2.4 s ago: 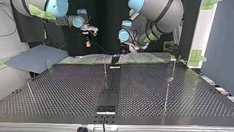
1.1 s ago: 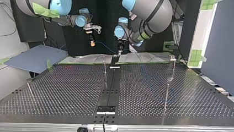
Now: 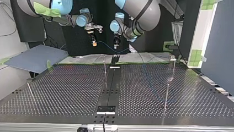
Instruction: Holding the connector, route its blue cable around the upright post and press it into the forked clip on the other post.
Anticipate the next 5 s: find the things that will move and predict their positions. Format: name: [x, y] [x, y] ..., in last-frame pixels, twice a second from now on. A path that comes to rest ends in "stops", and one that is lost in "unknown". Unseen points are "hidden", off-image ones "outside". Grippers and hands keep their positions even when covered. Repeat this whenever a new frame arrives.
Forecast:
robot's left gripper: [116, 47] [116, 45] [113, 46] [114, 44] [112, 47] [115, 47] [116, 49] [115, 50] [116, 51] stops
robot's right gripper: [95, 43] [92, 45] [96, 45] [97, 45] [100, 44] [99, 45] [99, 45] [100, 45] [100, 45] [99, 45] [97, 46]

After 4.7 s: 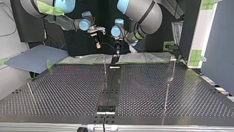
robot's left gripper: [118, 53] [116, 52] [117, 51] [115, 52] [113, 51] [113, 52] [111, 54] [111, 56] [111, 57] [113, 58] [115, 60]
robot's right gripper: [98, 45] [97, 47] [97, 48] [96, 49] [94, 48] [92, 50] [92, 51] [93, 53] [90, 55] stops

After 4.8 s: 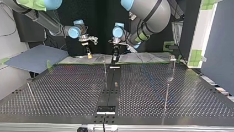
blue cable with connector: [143, 64] [141, 65] [138, 66] [138, 65] [136, 64] [135, 64] stops
robot's left gripper: [114, 59] [115, 61] [116, 62] [116, 61] [117, 55] [116, 53] [113, 51] [112, 51] [112, 52] [113, 55] [116, 59]
robot's right gripper: [90, 56] [89, 58] [86, 60] [85, 60] [83, 58] [82, 56] [81, 55] stops

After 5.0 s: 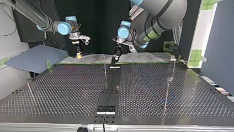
blue cable with connector: [134, 64] [133, 65] [132, 67] [130, 69] [130, 69] [132, 67] [133, 65] stops
robot's left gripper: [116, 58] [116, 59] [118, 63] [119, 66] [119, 65] [117, 59] [110, 55] [106, 52] [106, 52] [106, 52] [108, 53]
robot's right gripper: [80, 56] [78, 56] [77, 57] [75, 59] [75, 59] stops

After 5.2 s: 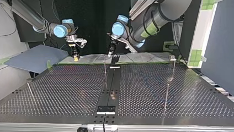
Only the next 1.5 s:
robot's left gripper: [109, 54] [116, 53] [120, 50] [125, 46]

